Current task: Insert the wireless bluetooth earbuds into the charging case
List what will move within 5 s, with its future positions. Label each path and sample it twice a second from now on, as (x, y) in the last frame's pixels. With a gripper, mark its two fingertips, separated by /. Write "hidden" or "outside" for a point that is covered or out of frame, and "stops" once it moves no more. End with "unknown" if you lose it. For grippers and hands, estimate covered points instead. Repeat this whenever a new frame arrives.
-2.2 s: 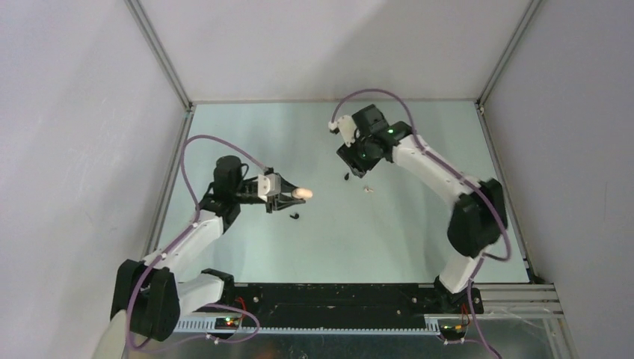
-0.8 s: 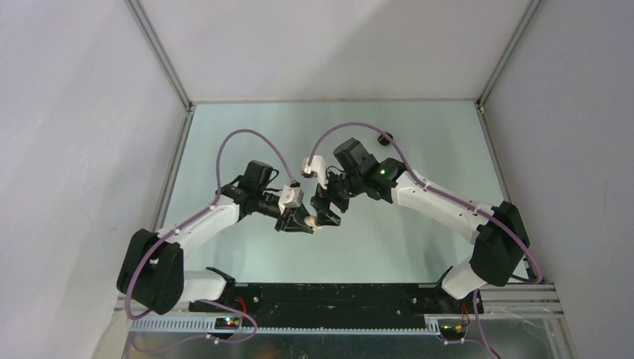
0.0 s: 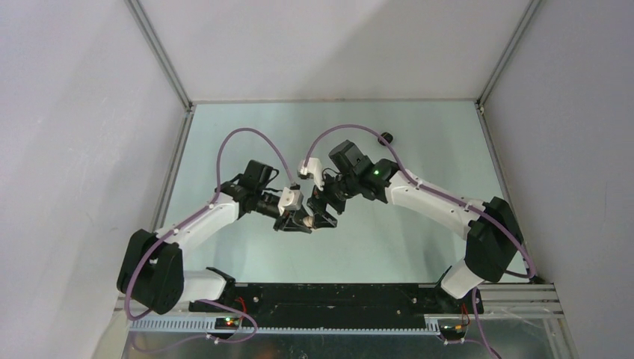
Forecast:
beige charging case: (309, 222) (311, 228) (312, 227) (306, 221) (305, 218) (309, 221) (309, 219) (308, 213) (313, 197) (309, 195) (307, 196)
robot's left gripper: (314, 226)/(312, 231) (313, 231)/(311, 236) (314, 230)/(312, 236) (311, 226)/(308, 231) (311, 223)/(308, 228) (309, 227)/(306, 232) (310, 225)/(307, 230) (307, 218)/(306, 223) (313, 203)/(313, 208) (308, 201)/(309, 206) (307, 202)/(307, 207)
robot's right gripper: (314, 224)/(319, 202) (323, 212)/(330, 189) (318, 222)/(322, 199) (312, 225)/(317, 203) (312, 220)/(319, 200) (323, 202)/(334, 182) (327, 194)/(339, 172) (340, 181)/(355, 159) (343, 183)/(356, 163) (361, 184)/(370, 165) (361, 197)/(365, 180)

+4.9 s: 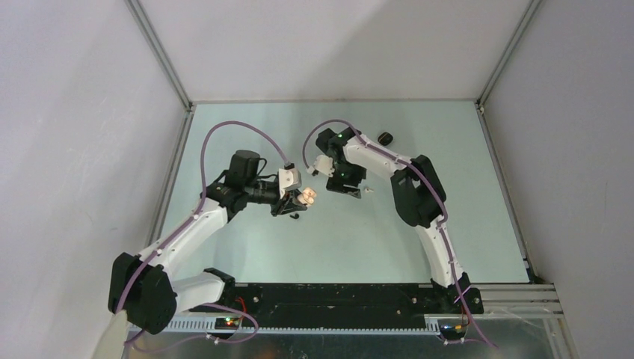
robot's right gripper: (360, 196)/(365, 179) (362, 196)/(364, 182) (367, 195)/(368, 188) (368, 196)/(368, 188) (364, 195)/(365, 188) (363, 195)/(363, 188) (363, 195)/(364, 187) (365, 195)/(365, 188) (366, 194)/(366, 191) (364, 189)/(364, 187) (359, 153)/(360, 150)

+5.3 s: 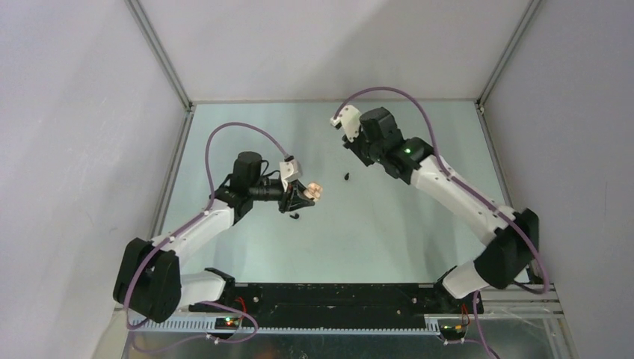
beige charging case: (313, 191) (321, 168) (328, 168) stops
robot's left gripper: (314, 198)/(315, 203) (325, 175)/(326, 179) (334, 175)/(335, 178) stops
robot's right gripper: (359, 149)/(361, 147) (345, 140)/(348, 138) (328, 157)/(331, 154) (325, 157)/(328, 155) (322, 158)/(324, 156) (322, 157)/(324, 155) (326, 157)/(329, 155) (328, 152)/(331, 150) (322, 154)/(325, 152) stops

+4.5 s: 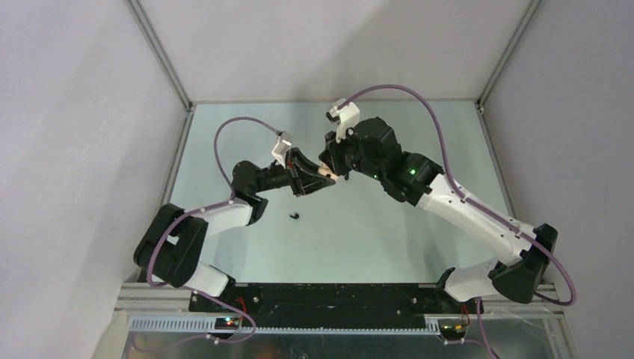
beige charging case: (328, 171) (328, 169) (325, 167) (324, 166) (324, 166) (322, 168) (323, 169) (323, 175) (319, 183) (317, 188) (315, 196)
beige earbud: hidden hidden hidden hidden (321, 164) (319, 166) (320, 167) (319, 173) (315, 182) (313, 187) hidden
robot's left gripper: (335, 176)/(335, 180) (335, 174)/(335, 178) (333, 173)/(334, 176) (333, 171)/(333, 175) (332, 172)/(333, 176) (331, 173)/(332, 178) (330, 174)/(330, 179) (329, 179)/(329, 185) (323, 187)/(323, 193) (320, 192)/(320, 198) (316, 198)/(316, 205)
robot's right gripper: (321, 155)/(323, 153) (322, 154)/(324, 153) (320, 160)/(324, 157) (321, 160)/(327, 156) (323, 161)/(330, 155) (321, 163)/(329, 157) (325, 161)/(332, 154) (326, 160)/(333, 153) (318, 172)/(324, 163) (318, 178)/(323, 168) (319, 180)/(324, 171)

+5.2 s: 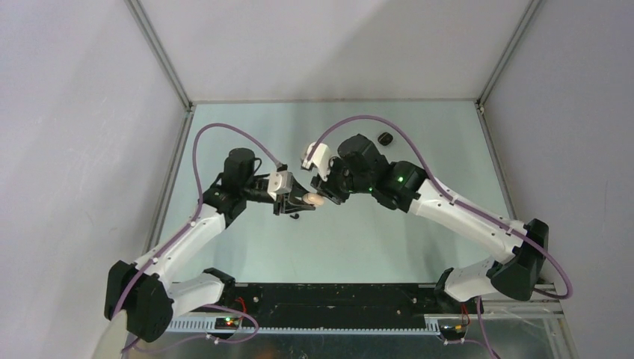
beige charging case: (314, 199) (304, 167) (287, 149) (277, 154) (276, 160) stops
robot's left gripper: (316, 200)/(316, 206) (304, 167)/(307, 171) (285, 148)/(288, 149) (280, 164)/(284, 163) (277, 165)/(284, 162) (271, 168)/(285, 163) (252, 175)/(272, 168) (236, 173)/(258, 174) (229, 177)/(252, 177) stops
robot's right gripper: (317, 193)/(321, 183) (347, 167)/(353, 157) (366, 154)/(374, 146) (365, 154)/(372, 146) (365, 154)/(373, 145) (365, 153)/(377, 140) (371, 116)/(392, 104) (378, 138)/(396, 122) (375, 144)/(392, 130) (374, 154)/(386, 147) (373, 176)/(387, 172)

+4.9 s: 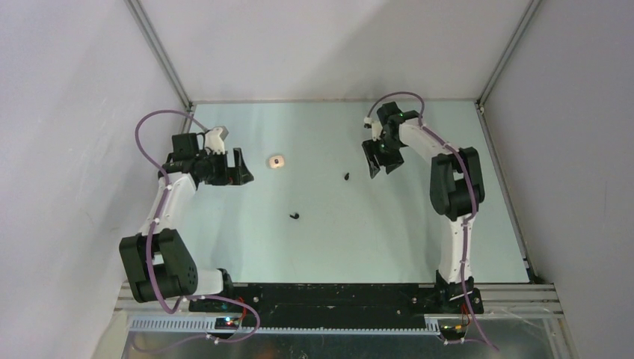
black charging case: (376, 145) (376, 145) (376, 145) (374, 146) (370, 148) (370, 155) (374, 161) (379, 167) (382, 180) (376, 180) (371, 183)
robot's left gripper: (230, 178)/(252, 178) (230, 178)/(252, 178) (229, 179)/(251, 178) (229, 179)/(251, 178) (227, 179)/(249, 178) (228, 179)/(250, 178) (258, 178)/(278, 185) (293, 154)/(312, 162) stops
robot's right gripper: (373, 176)/(387, 172) (370, 136)/(389, 131) (365, 138)/(384, 135) (362, 147)/(379, 145) (359, 151)/(377, 147) (364, 151)/(378, 147) (366, 161)/(379, 163) (375, 166)/(390, 169) (373, 175)/(387, 178) (368, 178)/(383, 180) (361, 181)/(381, 183)

